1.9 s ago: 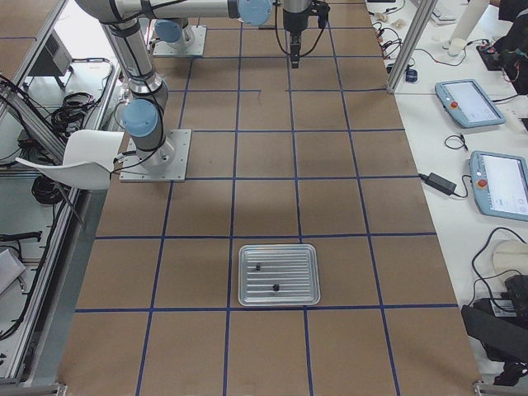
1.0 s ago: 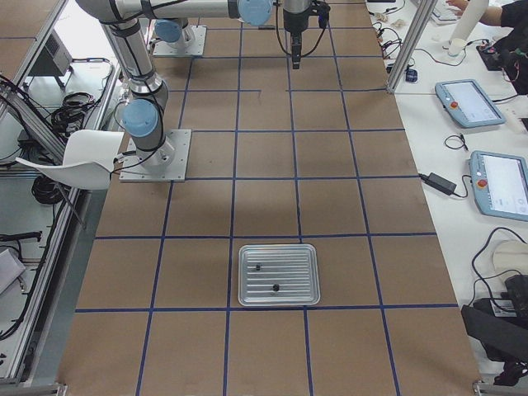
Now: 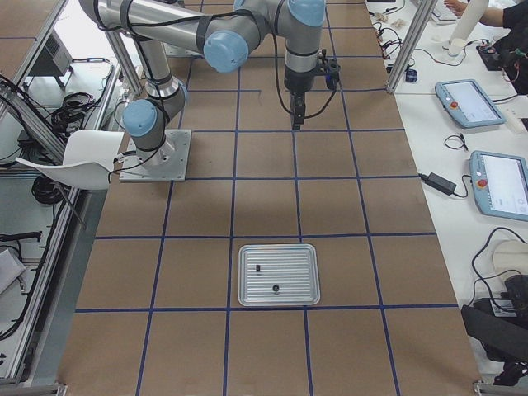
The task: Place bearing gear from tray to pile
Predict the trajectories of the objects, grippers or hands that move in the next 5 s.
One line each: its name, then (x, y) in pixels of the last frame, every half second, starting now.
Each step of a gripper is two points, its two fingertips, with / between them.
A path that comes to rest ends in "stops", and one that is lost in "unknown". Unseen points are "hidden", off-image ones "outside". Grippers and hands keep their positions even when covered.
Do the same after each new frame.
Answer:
robot's left gripper: outside/(309, 1) outside/(308, 1) outside outside outside outside outside outside outside outside outside
robot's right gripper: (296, 105)/(297, 126) (279, 173)/(288, 198) (259, 230)/(269, 256) (248, 244)/(257, 266) (249, 255)/(257, 277) (250, 256)/(257, 278) (255, 260)/(262, 281) (257, 261)/(262, 280) (258, 267)/(260, 274) (260, 246)/(262, 253) (264, 174)/(265, 181)

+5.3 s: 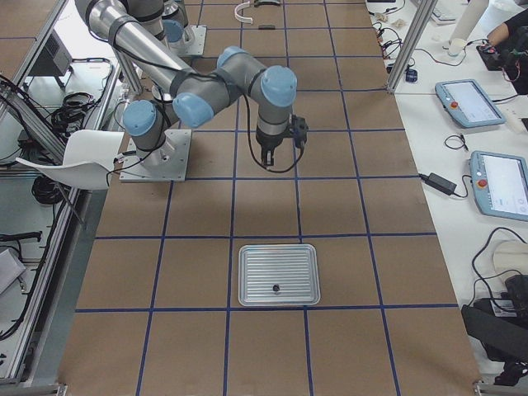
small black bearing gear: (268, 164) (273, 94) (279, 84) (283, 82) (283, 86) (280, 87) stops
robot's left gripper: outside outside outside outside outside outside outside (293, 24)/(296, 35) (284, 59)/(286, 71) (278, 73)/(280, 85) (275, 79)/(278, 90)
robot's right gripper: (267, 136)/(267, 142) (275, 86)/(274, 91) (282, 72)/(282, 75) (284, 80)/(284, 83) (283, 82)/(283, 86) (289, 69)/(289, 82) (299, 62)/(301, 77) (297, 68)/(298, 84) (290, 92)/(292, 109) (276, 142)/(282, 164) (272, 217)/(287, 239)

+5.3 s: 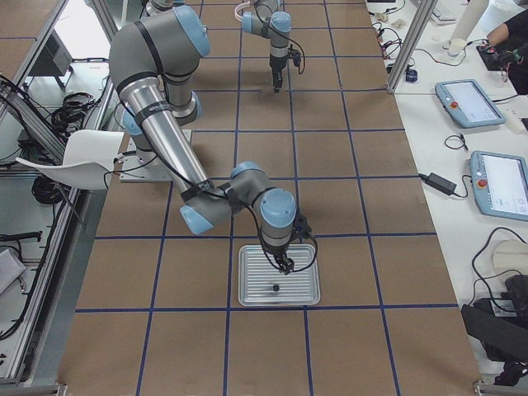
small black bearing gear: (277, 87) (279, 75) (282, 62) (279, 43) (270, 17) (266, 16) (263, 19) hidden hidden hidden hidden
small black bearing gear: (276, 288) (276, 288) (276, 288) (279, 291) (286, 297) (289, 292) (291, 276) (291, 208) (290, 140) (289, 79) (286, 82)
robot's left gripper: (275, 81)/(278, 90) (278, 85)/(279, 88) (284, 66)/(285, 69) (280, 28)/(280, 31) (271, 11)/(271, 14) (264, 11)/(264, 13) (268, 9)/(267, 13) (278, 3)/(276, 9) (287, 8)/(287, 14) (287, 15)/(289, 20) (284, 20)/(288, 24)
robot's right gripper: (268, 248)/(283, 269) (263, 269)/(278, 290) (267, 276)/(280, 293) (271, 278)/(282, 292) (274, 282)/(283, 295) (276, 286)/(281, 292) (280, 272)/(284, 278) (284, 200)/(288, 206) (288, 118)/(290, 124) (291, 69)/(290, 74) (286, 68)/(286, 72)

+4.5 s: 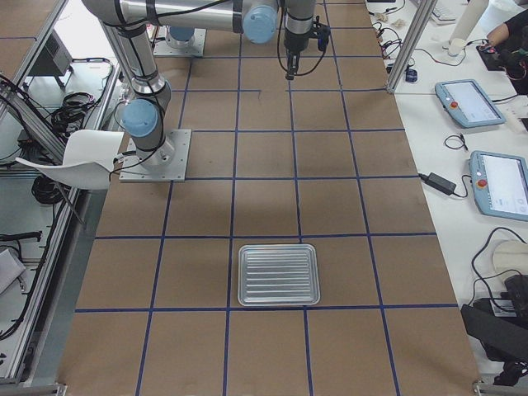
small black bearing gear: (290, 78) (286, 81) (283, 84) (280, 87) (280, 87) (280, 87) (280, 87) (280, 87) (280, 87) (280, 87) (283, 77)
robot's left gripper: (287, 14)/(289, 19) (285, 20)/(288, 24) (281, 28)/(285, 31) (281, 32)/(285, 36) (281, 38)/(285, 46) (280, 50)/(285, 60) (282, 63)/(287, 75) (280, 75)/(285, 86) (278, 79)/(283, 89) (278, 85)/(280, 89) (282, 71)/(284, 75)
robot's right gripper: (291, 72)/(291, 76) (286, 67)/(286, 71) (282, 78)/(282, 82) (293, 61)/(293, 75) (311, 43)/(311, 60) (312, 37)/(310, 53) (295, 43)/(292, 59) (293, 46)/(290, 62) (295, 48)/(295, 64) stops

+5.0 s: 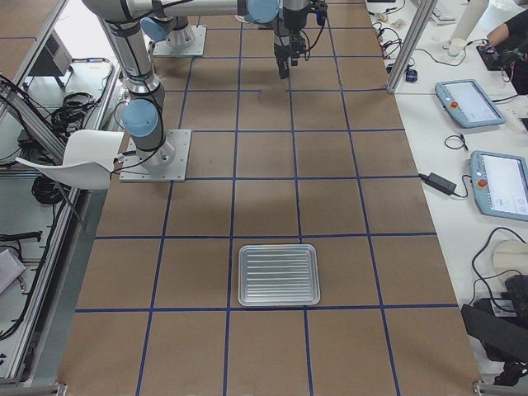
robot's left gripper: (282, 71)/(284, 75) (281, 32)/(282, 36) (269, 11)/(269, 14) (260, 3)/(259, 6) (259, 11)/(258, 14) (262, 11)/(261, 14) (264, 12)/(264, 14) (266, 12)/(265, 15) outside/(273, 8) outside outside

